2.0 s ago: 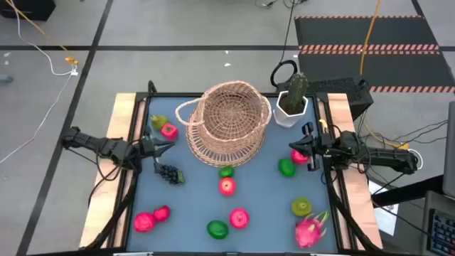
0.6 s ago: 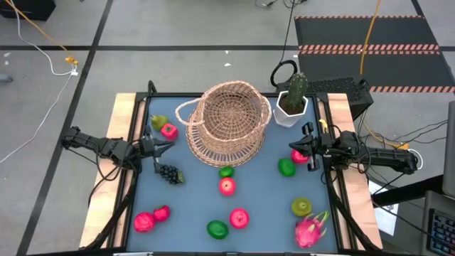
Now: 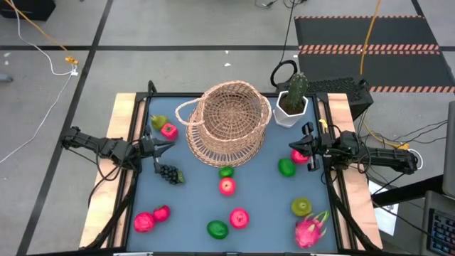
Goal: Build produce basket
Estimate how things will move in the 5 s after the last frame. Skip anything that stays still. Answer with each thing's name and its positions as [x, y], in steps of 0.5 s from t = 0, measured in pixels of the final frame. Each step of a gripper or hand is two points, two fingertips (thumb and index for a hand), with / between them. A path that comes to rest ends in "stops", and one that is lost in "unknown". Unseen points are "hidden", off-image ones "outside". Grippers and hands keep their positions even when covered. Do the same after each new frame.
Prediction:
robot's left gripper: [175, 143]/[175, 144] [175, 143]/[175, 144] [175, 143]/[175, 144] [173, 138]/[174, 139] [170, 128]/[170, 130] [166, 121]/[168, 124] [169, 119]/[176, 127] [171, 120]/[177, 129] [168, 117]/[175, 125] stops
robot's right gripper: [289, 146]/[288, 146] [289, 146]/[288, 146] [293, 137]/[293, 137] [288, 133]/[288, 133] [278, 131]/[278, 130] [276, 126]/[278, 120] [270, 113]/[277, 104] [262, 115]/[269, 104] [270, 130]/[278, 119] [291, 139]/[301, 131] [301, 154]/[313, 147]

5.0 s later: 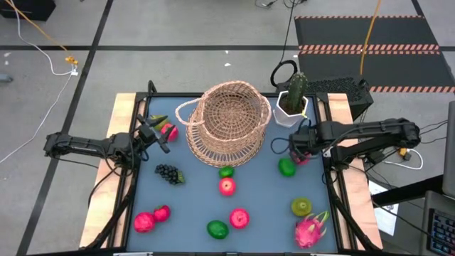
red pomegranate: [300, 155] [300, 155] [299, 155] [300, 155] [300, 155] [301, 156] [307, 161] [308, 163] [305, 162] stops
hand on the left: outside outside outside outside outside outside outside [40, 41]/[41, 47] [43, 71]/[44, 77] [64, 89]/[62, 97] [73, 98]/[69, 106]
robot's left gripper: [169, 117]/[176, 125] [171, 119]/[177, 128] [171, 119]/[177, 128] [173, 122]/[179, 131] [173, 120]/[180, 133] [177, 121]/[186, 136] stops
robot's right gripper: [301, 154]/[313, 147] [303, 154]/[315, 147] [299, 154]/[311, 147] [302, 157]/[313, 150] [289, 156]/[298, 148] [293, 155]/[305, 147] [294, 162]/[307, 156] [296, 161]/[305, 156] [286, 153]/[298, 145] [298, 158]/[311, 151] [297, 163]/[311, 155]

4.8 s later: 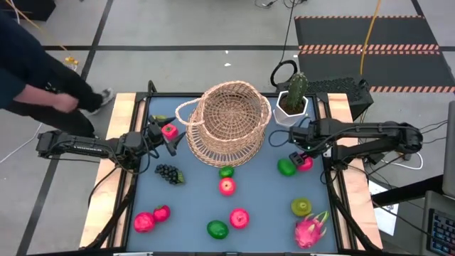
red pomegranate: [304, 162] [303, 161] [301, 157] [299, 146] [282, 119] [263, 96] [233, 97] [219, 108] [227, 109] [230, 110] [231, 107]
hand on the left: [77, 100]/[73, 108] [67, 95]/[63, 102] [62, 91]/[59, 98] [64, 89]/[60, 96] [64, 89]/[60, 96] [62, 90]/[58, 97] [59, 91]/[54, 98] [57, 92]/[52, 98] [53, 96]/[48, 102] [57, 90]/[51, 96] [58, 85]/[52, 91]
robot's right gripper: [298, 164]/[311, 157] [295, 163]/[308, 155] [294, 163]/[307, 156] [290, 149]/[302, 143] [275, 119]/[288, 111] [258, 98]/[271, 82] [224, 107]/[231, 90] [212, 118]/[217, 103] [224, 117]/[230, 104] stops

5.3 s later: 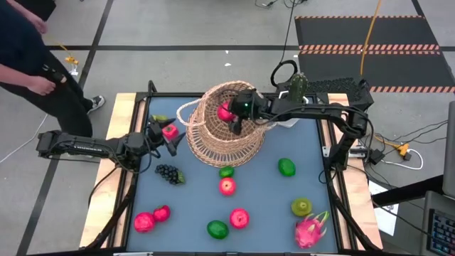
red pomegranate: [227, 112] [226, 108] [232, 109] hidden [250, 119] [244, 122] [238, 125] [233, 127] stops
green lime: [287, 167] [287, 167] [287, 167] [287, 167] hidden hidden hidden [284, 167] [265, 169] [241, 161] [230, 127]
hand on the left: [55, 85]/[51, 90] [68, 94]/[65, 102] [55, 108]/[51, 117] outside outside outside outside outside outside outside outside
robot's left gripper: [176, 120]/[186, 133] [177, 120]/[186, 133] [177, 120]/[186, 133] [177, 121]/[186, 134] [179, 123]/[187, 137] [183, 131]/[188, 144] [182, 127]/[188, 139] [180, 125]/[187, 137] [180, 124]/[187, 136] stops
robot's right gripper: [223, 119]/[228, 105] [225, 114]/[232, 101] [230, 114]/[238, 97] [227, 111]/[237, 90] [254, 145]/[266, 124] [273, 163]/[286, 147] [281, 172]/[294, 160] [277, 172]/[288, 163] [256, 175]/[264, 168] [233, 181]/[236, 167] [220, 121]/[230, 109]

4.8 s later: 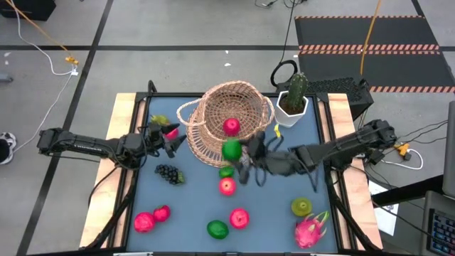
green lime: [232, 150] [228, 102] [225, 109] [229, 111] [229, 110] [231, 106] [235, 103] [240, 106] [244, 114] [247, 121] [247, 122]
robot's left gripper: [180, 124]/[186, 135] [178, 121]/[186, 133] [176, 117]/[185, 129] [175, 116]/[184, 128] [176, 116]/[185, 129] [176, 117]/[185, 129] [176, 118]/[185, 130] [179, 120]/[186, 133] stops
robot's right gripper: [225, 152]/[232, 137] [219, 108]/[228, 99] [215, 117]/[224, 108] [221, 116]/[232, 106] [221, 115]/[232, 104] [219, 116]/[231, 104] [217, 125]/[229, 110] [227, 164]/[236, 144] [250, 190]/[260, 172] [289, 207]/[301, 192] [300, 206]/[308, 198]

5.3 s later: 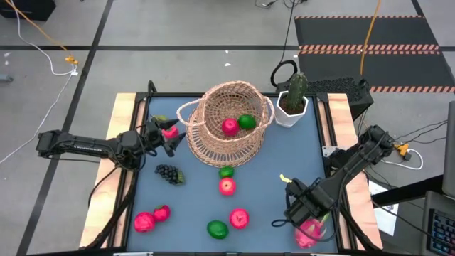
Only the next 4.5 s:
yellow-green pear: hidden hidden hidden [259, 175] [226, 108] [225, 101] [220, 107] [215, 111] stops
robot's right gripper: [302, 205]/[306, 200] [304, 207]/[307, 203] [303, 207]/[303, 206] [262, 180]/[262, 180] [230, 103]/[230, 103] [233, 110]/[234, 109] [232, 115]/[235, 112] [229, 135]/[231, 127] [259, 214]/[260, 207] [296, 229]/[302, 226]

